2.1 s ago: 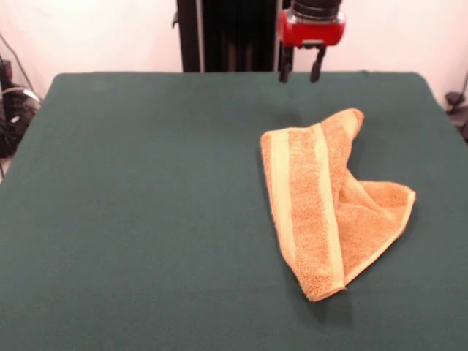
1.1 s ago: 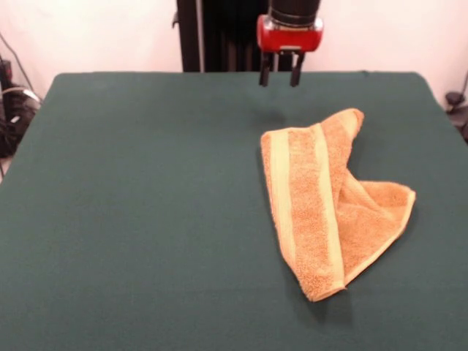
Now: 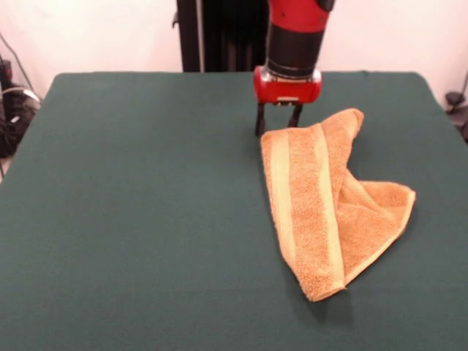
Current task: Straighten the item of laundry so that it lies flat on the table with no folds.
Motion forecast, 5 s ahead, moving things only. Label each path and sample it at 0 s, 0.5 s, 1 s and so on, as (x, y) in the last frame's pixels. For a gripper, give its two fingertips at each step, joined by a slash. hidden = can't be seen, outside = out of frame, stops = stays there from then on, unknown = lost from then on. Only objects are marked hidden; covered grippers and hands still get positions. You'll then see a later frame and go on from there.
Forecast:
orange towel: (327, 203) (328, 204) (328, 204) (328, 203) (326, 201) (326, 201) (326, 203) (325, 204) (324, 205) (320, 202) (315, 198)
gripper: (287, 134)/(264, 134) (286, 144)/(263, 143) (289, 144)/(266, 144) (290, 146)/(266, 145) (280, 137)/(253, 135) (281, 141)/(253, 138) (286, 150)/(259, 148) (286, 169)/(260, 167) (271, 175)/(271, 175) (266, 176)/(266, 176) (242, 184)/(242, 184)

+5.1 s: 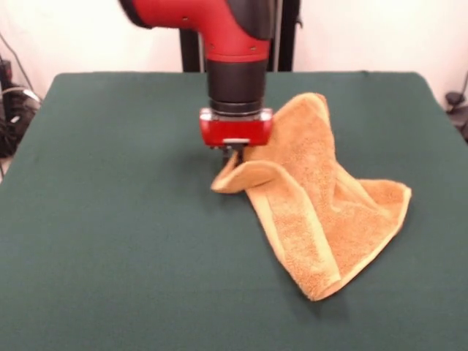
orange towel: (314, 197) (301, 194) (300, 194) (294, 193) (284, 191) (277, 187) (266, 181) (260, 178) (257, 176) (217, 166) (161, 155)
gripper: (235, 185)/(235, 185) (214, 185)/(214, 185) (213, 185)/(213, 185) (210, 183)/(210, 183) (195, 173)/(195, 173) (189, 169)/(189, 169) (179, 166)/(179, 166) (173, 166)/(173, 166) (171, 167)/(171, 167) (132, 161)/(132, 161) (69, 137)/(69, 137)

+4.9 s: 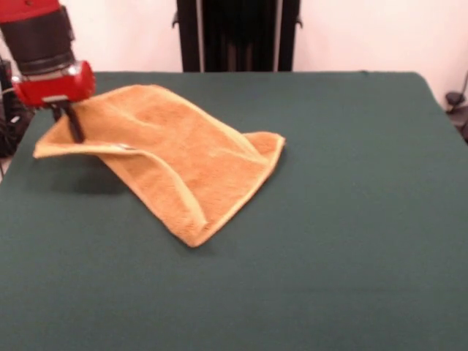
orange towel: (166, 156) (152, 152) (159, 151) (165, 151) (167, 152) (169, 151) (167, 150) stops
gripper: (75, 140)/(75, 140) (64, 136)/(64, 136) (76, 145)/(76, 145) (96, 152)/(78, 153) (99, 150)/(72, 151) (112, 131)/(85, 131) (117, 82)/(86, 77) (80, 43)/(46, 33) (86, 64)/(56, 55) (170, 114)/(145, 108) (194, 124)/(172, 118)

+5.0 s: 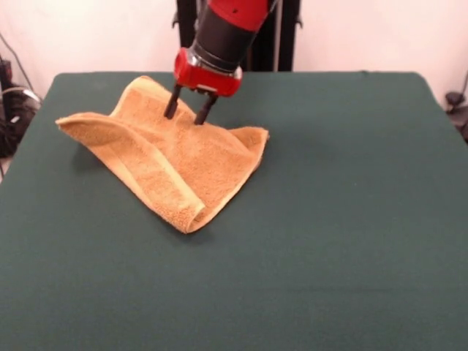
orange towel: (164, 151) (158, 148) (146, 148) (134, 146) (128, 145) (124, 145) (123, 145) (121, 144) (126, 147) (148, 153) (161, 152)
gripper: (194, 124)/(173, 118) (181, 127)/(163, 122) (153, 123)/(134, 117) (132, 118)/(111, 110) (115, 124)/(92, 115) (114, 125)/(93, 116) (114, 126)/(96, 116) (115, 127)/(100, 118) (124, 129)/(109, 119) (156, 126)/(140, 117) (182, 119)/(165, 111)

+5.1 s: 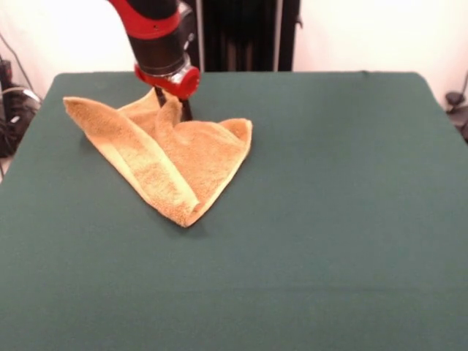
orange towel: (164, 151) (166, 151) (178, 150) (198, 148) (223, 142) (234, 137) (240, 135) stops
gripper: (183, 119)/(166, 111) (189, 120)/(173, 112) (197, 120)/(184, 113) (225, 119)/(213, 113) (275, 104)/(261, 101) (303, 101)/(289, 99) (312, 100)/(298, 98) (322, 97)/(307, 95) (335, 90)/(320, 90) (358, 68)/(340, 70) (325, 43)/(304, 42)

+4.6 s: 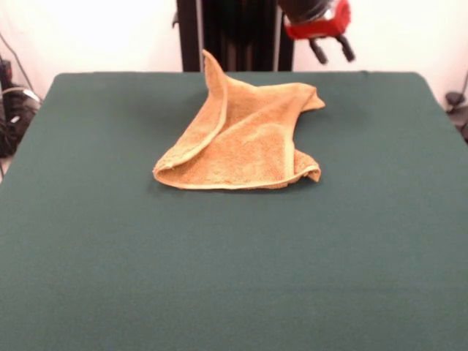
gripper: (350, 62)/(330, 63) (305, 32)/(283, 29) (228, 58)/(206, 52) (194, 109)/(173, 103) (185, 114)/(164, 107) (176, 112)/(154, 102) (169, 90)/(147, 78) (180, 87)/(157, 75) (210, 97)/(188, 85) (229, 103)/(207, 92) (229, 106)/(208, 95)

